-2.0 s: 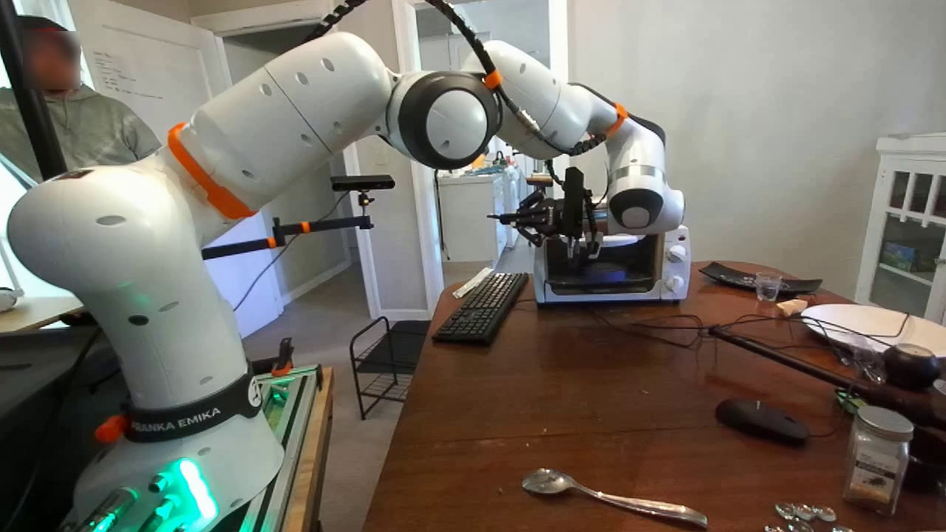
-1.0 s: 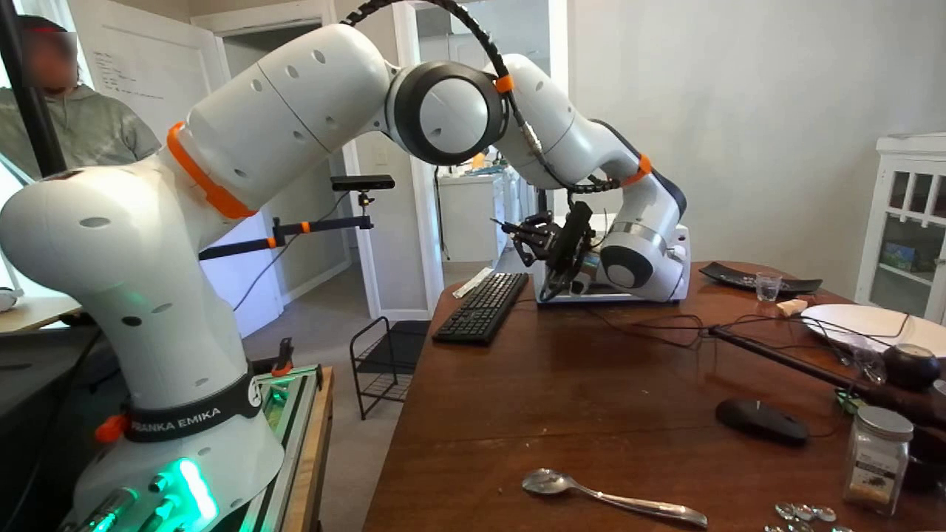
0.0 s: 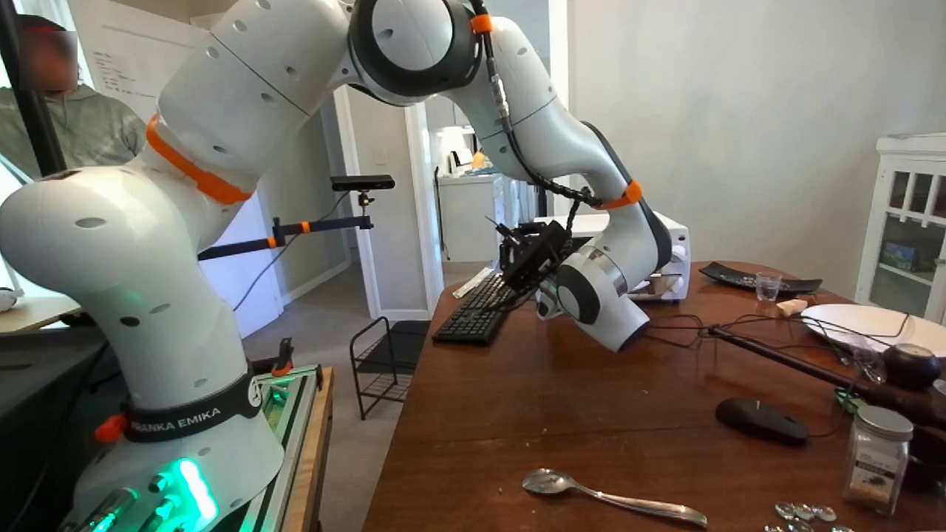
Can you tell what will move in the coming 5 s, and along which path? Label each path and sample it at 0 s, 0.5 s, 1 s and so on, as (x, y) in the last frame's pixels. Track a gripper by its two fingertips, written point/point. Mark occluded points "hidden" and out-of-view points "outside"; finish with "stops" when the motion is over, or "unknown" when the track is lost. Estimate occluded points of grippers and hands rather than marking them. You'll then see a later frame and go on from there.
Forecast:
large metal serving spoon: (528, 242) (536, 240) (542, 245) (549, 254) (560, 268) hidden hidden (559, 253) (561, 264) (569, 285) (577, 290)
toaster oven glass door: (603, 266) (603, 266) (603, 267) (604, 273) (607, 286) (609, 302) (610, 313) stops
gripper: (497, 230)/(498, 229) (507, 225)/(508, 224) (515, 230)/(516, 228) (520, 234)/(522, 232) (543, 243)/(544, 242) (534, 244)/(536, 243) (535, 247)/(536, 246) (543, 244)/(544, 243) (540, 248)/(541, 247) (546, 283)/(548, 282) (551, 296)/(551, 295)

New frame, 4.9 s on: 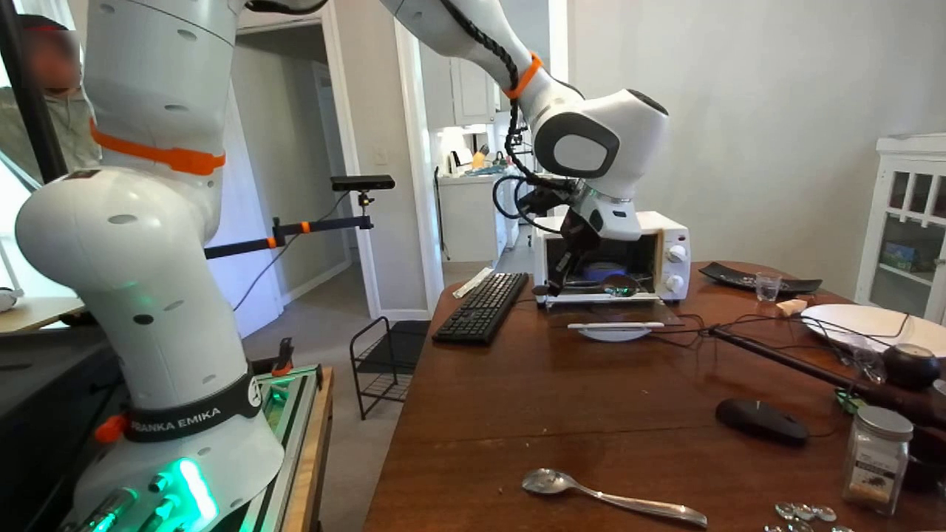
large metal serving spoon: (579, 288) (570, 296) (566, 310) (586, 323) (605, 333) (613, 336) (630, 347) (644, 357) (652, 363) (660, 368) (663, 369)
gripper: (553, 294)/(554, 293) (535, 302)/(535, 300) (526, 316)/(526, 315) (535, 328)/(536, 327) (566, 339)/(566, 338) (567, 340)/(567, 338) (597, 355)/(597, 354) (608, 369)/(607, 368) (617, 374)/(616, 373) (627, 379)/(626, 377) (633, 380)/(632, 378)

